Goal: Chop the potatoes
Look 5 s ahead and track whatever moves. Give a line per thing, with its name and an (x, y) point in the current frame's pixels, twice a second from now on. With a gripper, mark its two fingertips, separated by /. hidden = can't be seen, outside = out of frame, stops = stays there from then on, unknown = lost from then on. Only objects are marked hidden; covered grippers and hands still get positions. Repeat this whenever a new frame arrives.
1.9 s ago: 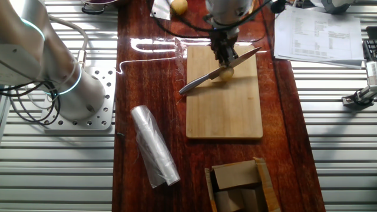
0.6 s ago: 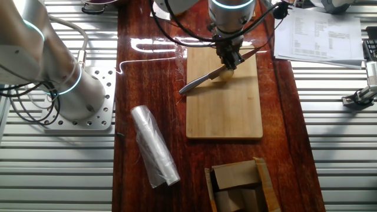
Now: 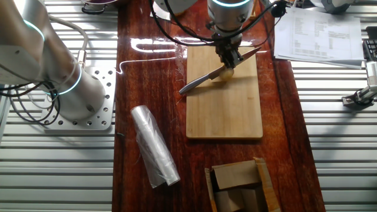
gripper: (224, 63)/(227, 68) (224, 65)/(227, 69) (223, 66)/(225, 69) (224, 68)/(225, 68) (224, 66)/(224, 66) (224, 66)/(224, 66) (223, 64)/(224, 64) (227, 65)/(227, 65) (229, 67)/(229, 67) (231, 67)/(232, 67) (233, 67)/(233, 67)

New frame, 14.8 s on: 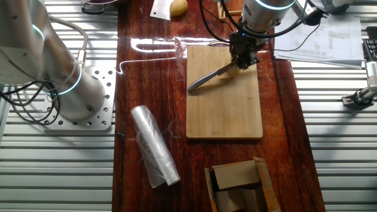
gripper: (235, 65)/(236, 68) (235, 65)/(236, 68) (222, 56)/(225, 61) (218, 61)/(222, 67) (209, 63)/(217, 75) (203, 63)/(218, 79) (202, 67)/(219, 81) (204, 72)/(217, 82) (203, 73)/(215, 83) (206, 77)/(211, 82) (207, 79)/(211, 81)

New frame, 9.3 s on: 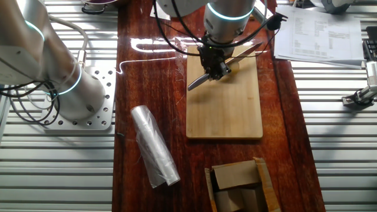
gripper: (208, 76)/(211, 80) (208, 76)/(211, 80) (208, 75)/(211, 80) (205, 70)/(209, 75) (213, 66)/(216, 71) (219, 62)/(223, 67) (219, 61)/(222, 66) (223, 62)/(227, 67) (224, 61)/(227, 66) (226, 62)/(229, 66) (227, 62)/(229, 64)

